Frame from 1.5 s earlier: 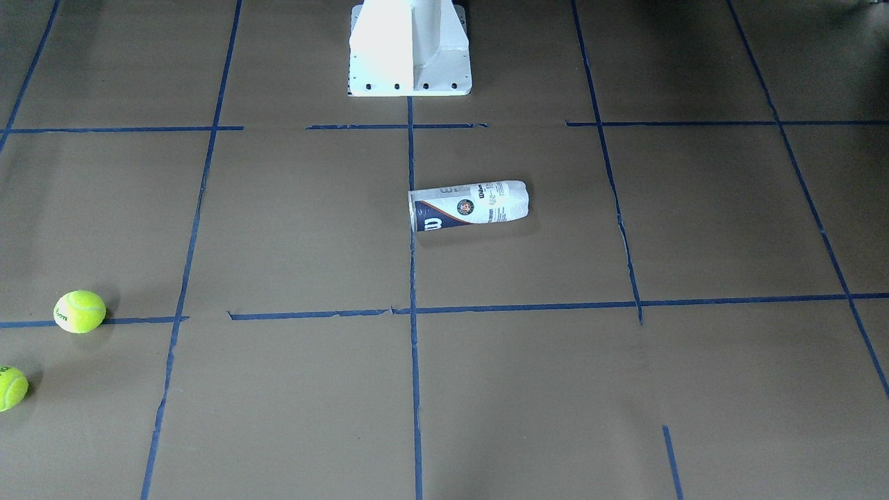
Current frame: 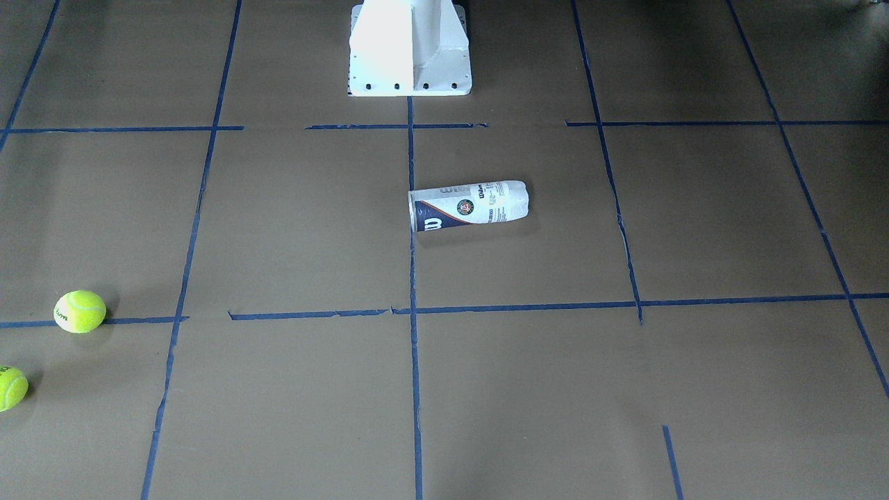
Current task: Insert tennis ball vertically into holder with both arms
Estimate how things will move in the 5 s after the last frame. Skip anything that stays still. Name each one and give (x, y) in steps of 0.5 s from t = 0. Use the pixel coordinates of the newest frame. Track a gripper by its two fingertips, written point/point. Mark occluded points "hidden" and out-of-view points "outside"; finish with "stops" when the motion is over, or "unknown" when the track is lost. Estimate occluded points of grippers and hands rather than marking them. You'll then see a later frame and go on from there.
white tennis ball can: (469, 206) (469, 206) (469, 206) (469, 206) (469, 206) (469, 206) (469, 206) (468, 206) (467, 206) (462, 205) (445, 205)
robot's left gripper: outside (835, 281)/(771, 235) (619, 274)/(577, 226) (491, 228)/(465, 187) (434, 209)/(419, 172) (430, 213)/(419, 178) (435, 221)/(425, 186) (432, 232)/(422, 197) (434, 236)/(425, 204) (429, 234)/(420, 205) (420, 237)/(407, 204)

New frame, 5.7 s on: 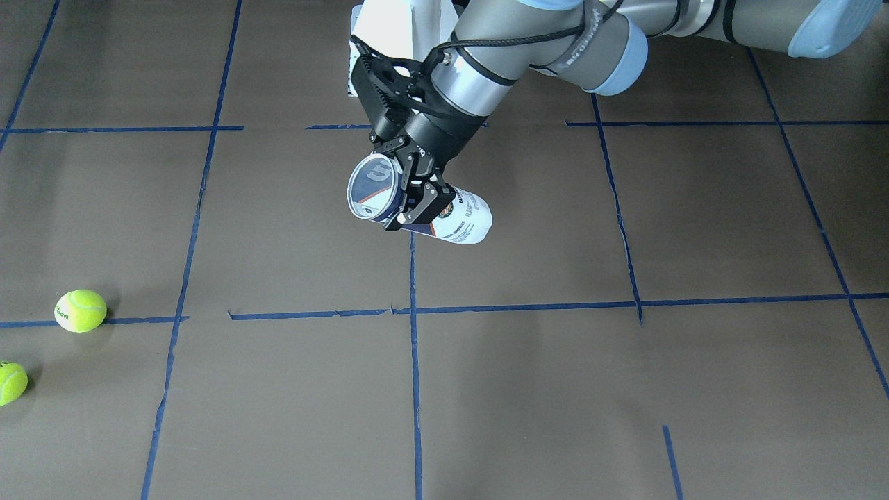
white tennis ball can: (422, 204) (424, 203) (426, 202) (428, 201) (430, 207) (431, 213) stops
robot's left gripper: (390, 228)/(370, 185) (426, 220)/(407, 178) (432, 213)/(413, 170) (421, 208)/(402, 168) (433, 220)/(413, 181) (433, 228)/(411, 188) (433, 232)/(409, 191) stops
robot's right gripper: outside outside outside outside outside outside outside outside outside (29, 271)/outside (77, 297)/(16, 316)

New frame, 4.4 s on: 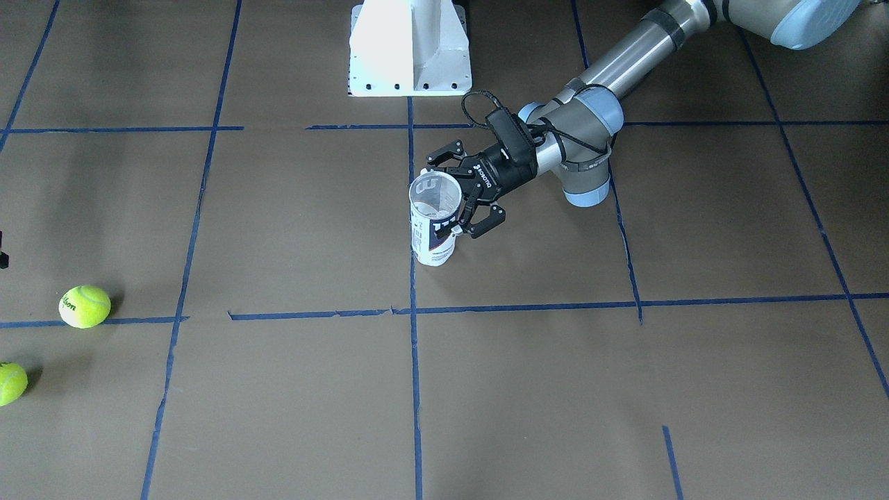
yellow tennis ball: (85, 306) (85, 306) (85, 306) (86, 303) (91, 297) (96, 290) (179, 247) (306, 183) (412, 174) hidden hidden
robot's right gripper: (6, 265)/outside (69, 291)/(8, 309) (91, 298)/(32, 318) (111, 298)/(55, 317) (109, 306)/(69, 320) (126, 278)/(81, 292) (237, 220)/(190, 230) (365, 173)/(317, 179) (440, 174)/(393, 178) (456, 185)/(410, 187) (458, 189)/(413, 192)

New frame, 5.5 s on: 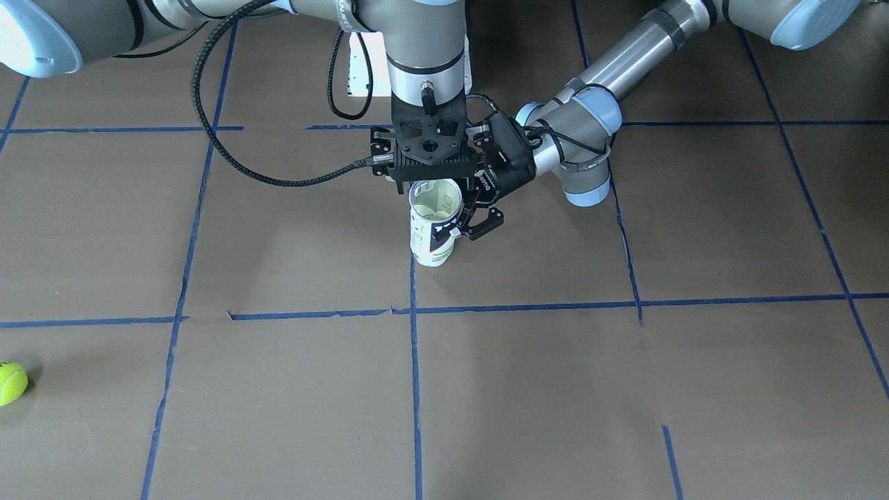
yellow tennis ball: (6, 383) (6, 383) (6, 383) (6, 383) (6, 383) (6, 383) (5, 385) (3, 389) (31, 366) (77, 327) (150, 278)
robot's right gripper: (468, 183)/(404, 187) (437, 199)/(370, 205) (252, 268)/(174, 287) (37, 343)/outside outside (0, 362)/outside (16, 363)/outside (11, 372)/outside (13, 381)/outside (59, 359)/(11, 377) (183, 257)/(135, 269)

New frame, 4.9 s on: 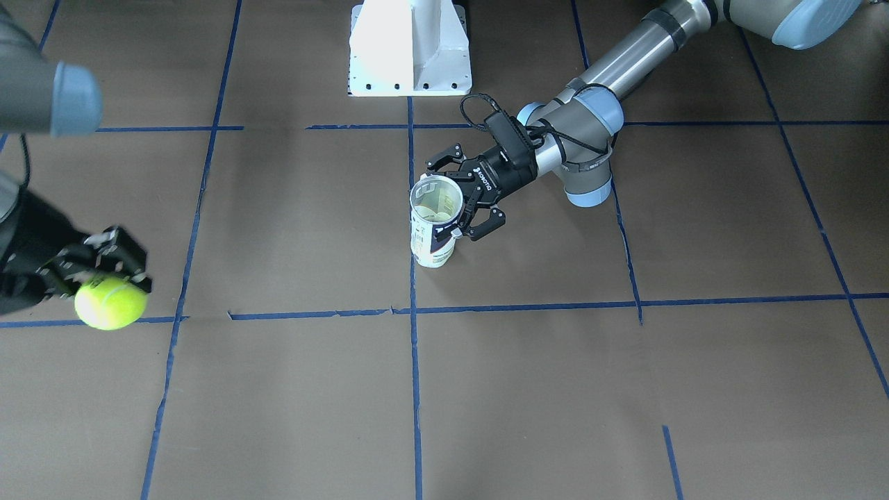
yellow tennis ball: (110, 299) (253, 227) (370, 179) (414, 180) (422, 187) (430, 195) (433, 202) (433, 209) (432, 216) stops
robot's left gripper: (433, 239)/(409, 199) (433, 240)/(409, 199) (433, 239)/(408, 199) (431, 238)/(407, 198) (430, 238)/(406, 198) (431, 238)/(406, 198) (431, 238)/(406, 198) (431, 232)/(404, 187) (441, 231)/(410, 182) (471, 261)/(428, 211) (586, 339)/(525, 290)
robot's right gripper: (143, 289)/(95, 303) (298, 202)/(251, 210) (404, 172)/(359, 177) (451, 176)/(406, 180) (459, 177)/(415, 181) (463, 176)/(409, 180) (468, 170)/(404, 176) (433, 188)/(367, 197) (332, 226)/(261, 241) (155, 274)/(75, 297) outside

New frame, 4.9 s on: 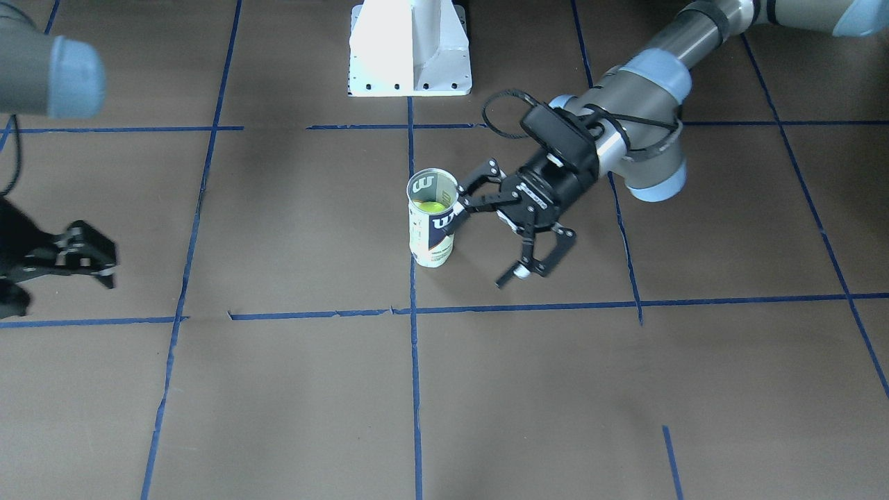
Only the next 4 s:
robot's left gripper: (544, 319)/(488, 269) (668, 359)/(602, 315) (771, 365)/(702, 331) (871, 328)/(803, 303) outside/(879, 253) outside outside stops
robot's right gripper: (24, 280)/outside outside outside outside stops

